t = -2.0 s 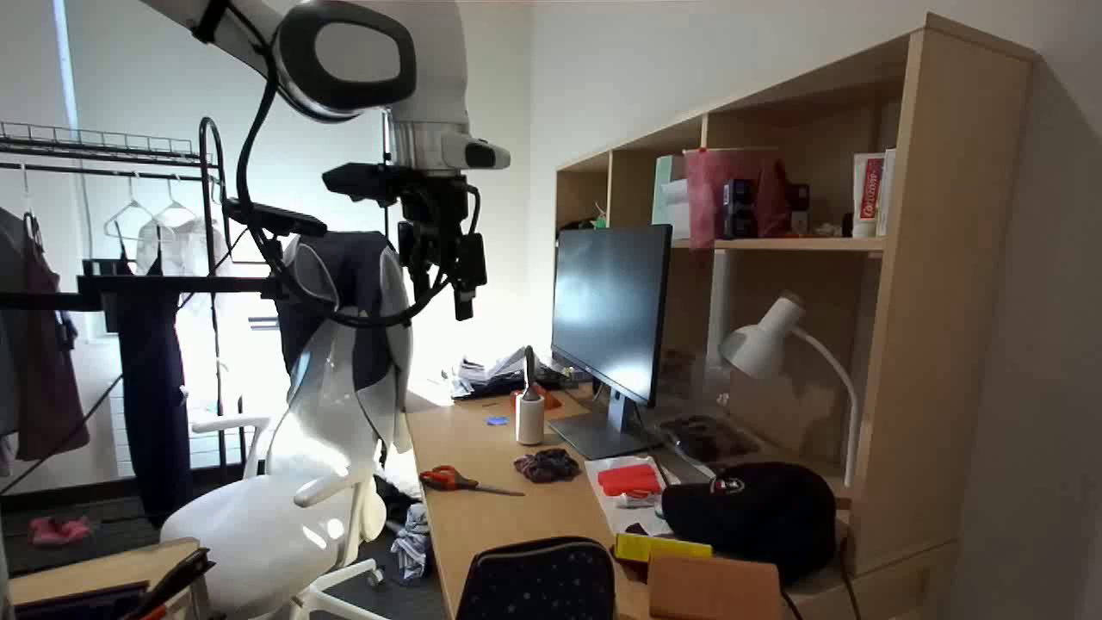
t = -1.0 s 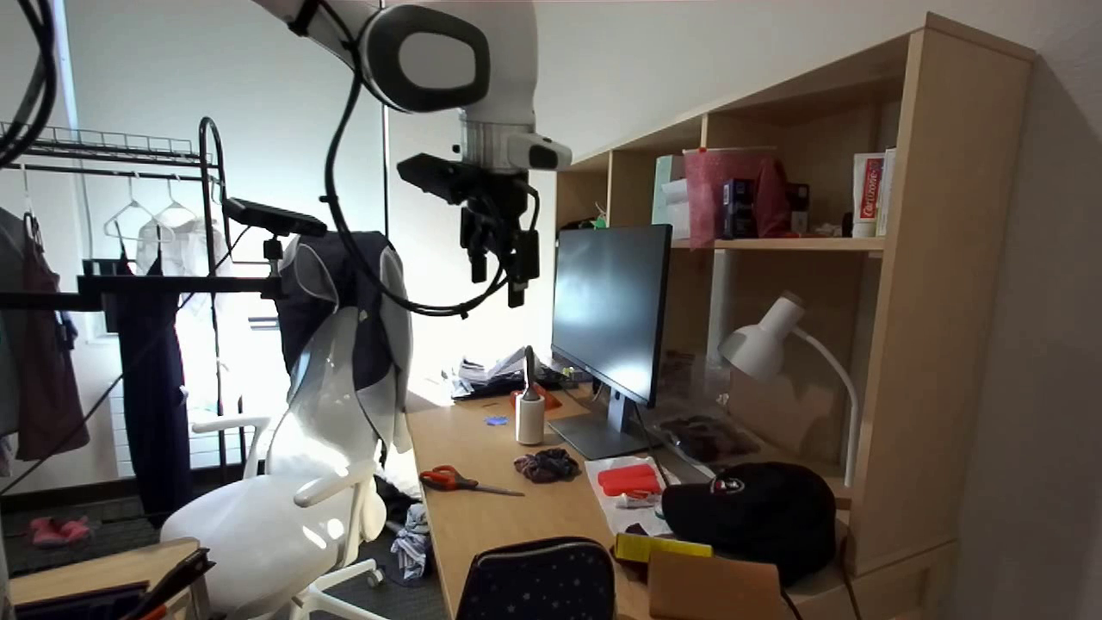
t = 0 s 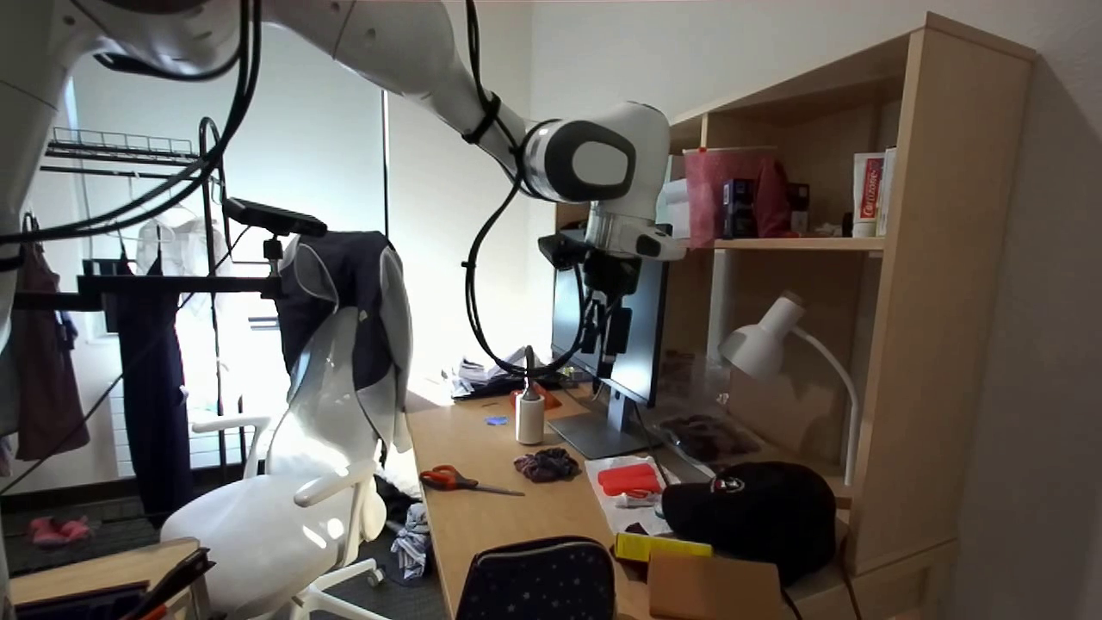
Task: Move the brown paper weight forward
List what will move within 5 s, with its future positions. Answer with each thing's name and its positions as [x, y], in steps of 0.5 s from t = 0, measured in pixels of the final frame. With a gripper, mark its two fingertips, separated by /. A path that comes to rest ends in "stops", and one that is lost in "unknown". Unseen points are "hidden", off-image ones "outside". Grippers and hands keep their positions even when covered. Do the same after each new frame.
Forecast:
gripper: [602, 377]/[588, 356] [616, 396]/[609, 376] [623, 408]/[617, 387] [663, 474]/[658, 446] [691, 522]/[686, 489] [694, 554]/[693, 520] [702, 556]/[705, 521] [726, 568]/[727, 530] [754, 615]/[751, 570] outside/[744, 586] [751, 618]/[748, 591]

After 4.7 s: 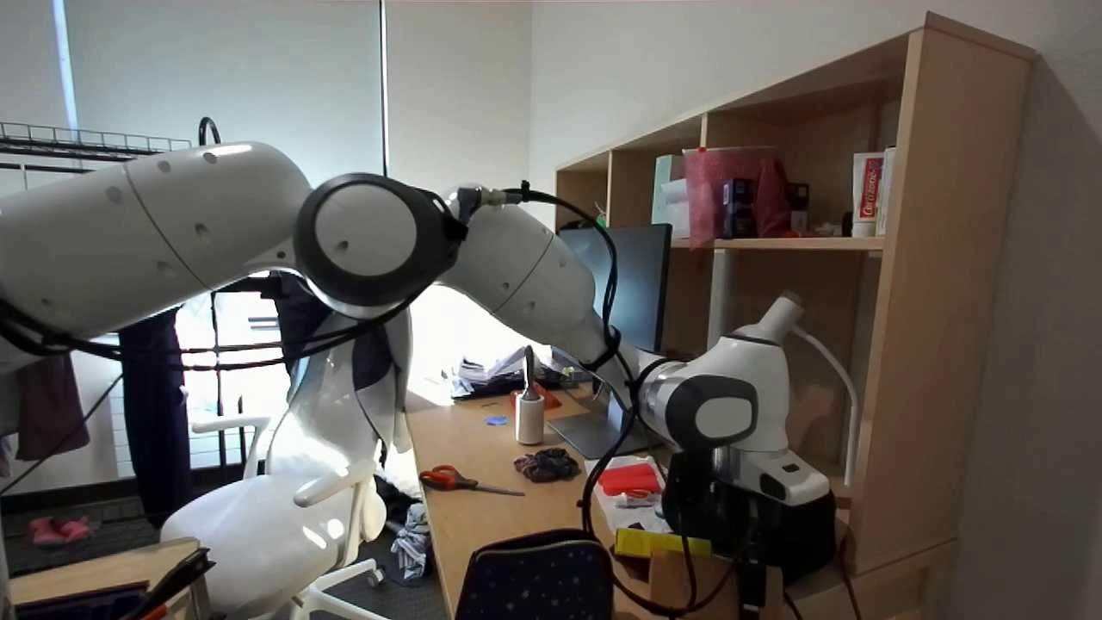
brown rectangular paper weight: [715, 594] [727, 577] [720, 535] [697, 490] [660, 474] [643, 479] [596, 498] [549, 531] [538, 543] [528, 556] [522, 565]
yellow and white box: [663, 548] [663, 552] [663, 557] [663, 562] [663, 562] [663, 561] [661, 558] [653, 550] [638, 542] [622, 535] [613, 530]
gripper: outside/[745, 593] [761, 607]/[757, 580] [780, 563]/[770, 536] [731, 507]/[717, 488] [699, 492]/[684, 477] [688, 494]/[672, 481] [626, 505]/[614, 496] [582, 553]/[578, 541] [572, 564]/[571, 551] [566, 579]/[562, 566] [561, 588]/[557, 575]

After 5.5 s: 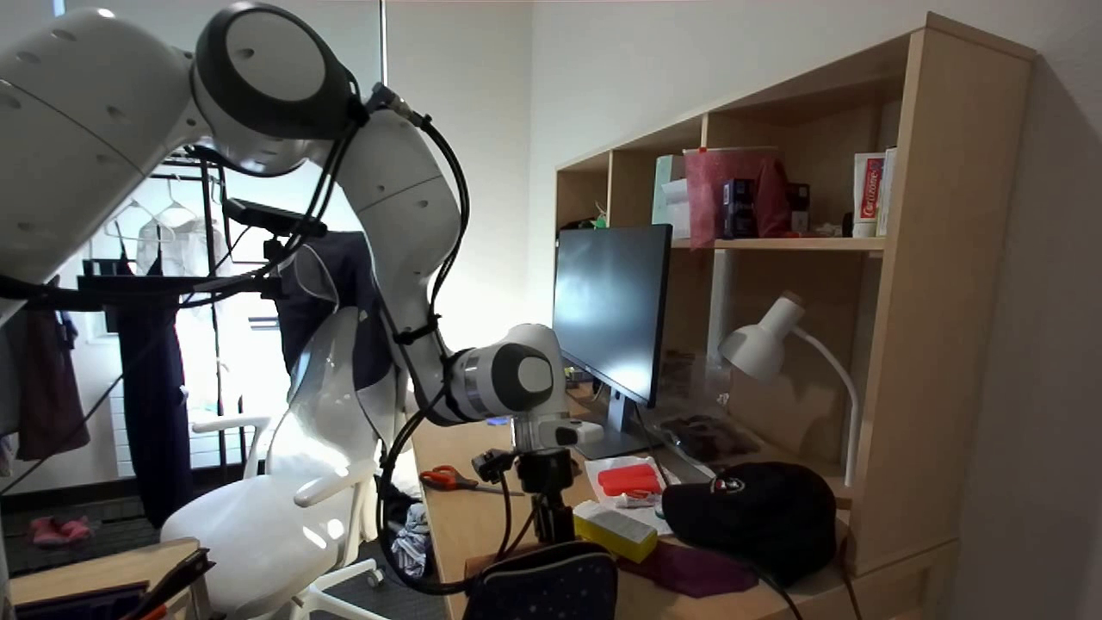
gripper: [565, 589]/[553, 573] [561, 574]/[546, 556] [579, 543]/[565, 524] [593, 504]/[578, 488] [558, 475]/[537, 466] [555, 485]/[535, 473] [541, 525]/[524, 504] [544, 548]/[529, 524] [545, 555]/[532, 529] [549, 560]/[537, 533] [552, 563]/[538, 535]

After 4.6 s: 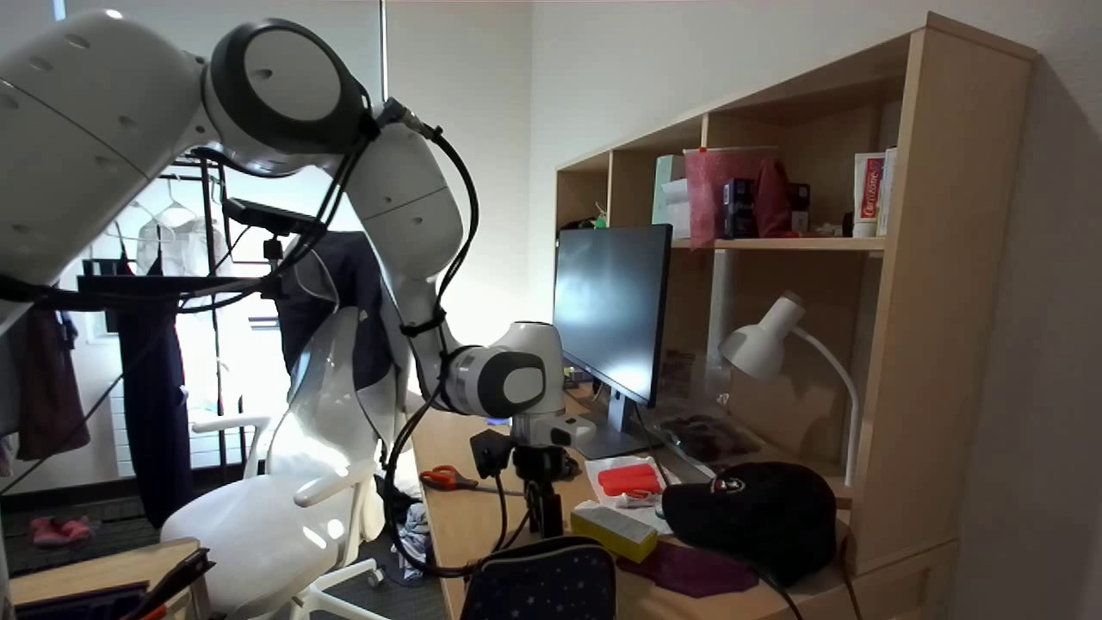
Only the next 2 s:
gripper: [550, 561]/[537, 533] [553, 562]/[537, 534] [551, 499]/[529, 483] [559, 425]/[536, 420] [565, 423]/[542, 417]

